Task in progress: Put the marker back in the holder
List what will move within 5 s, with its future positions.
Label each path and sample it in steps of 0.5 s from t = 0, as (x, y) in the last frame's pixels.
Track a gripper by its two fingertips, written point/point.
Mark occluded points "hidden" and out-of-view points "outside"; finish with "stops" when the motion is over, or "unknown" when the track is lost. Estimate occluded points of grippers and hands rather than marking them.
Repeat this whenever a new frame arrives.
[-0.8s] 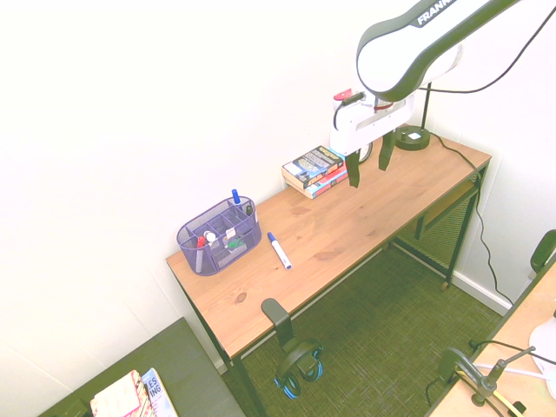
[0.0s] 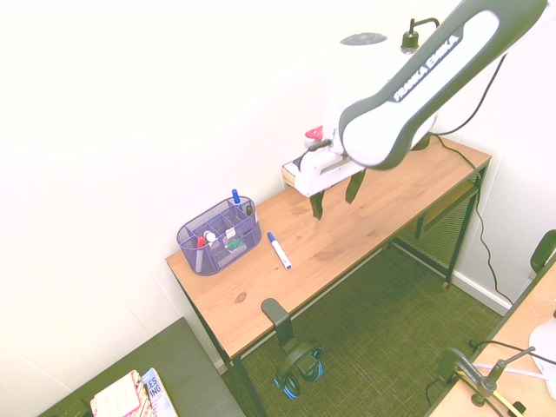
white marker with blue cap: (279, 250) (279, 250) (279, 250) (280, 250) (285, 249) (288, 248) (272, 236) (220, 235) (178, 229) (166, 239) (168, 242)
robot gripper: (318, 219)/(349, 203) (280, 238)/(309, 223) (268, 249)/(296, 235) (270, 254)/(293, 242) (281, 254)/(293, 247) (286, 254)/(293, 250) (269, 241)/(277, 238) (216, 240)/(226, 239) (172, 231)/(180, 235) (160, 237)/(165, 244) (163, 239)/(166, 247)

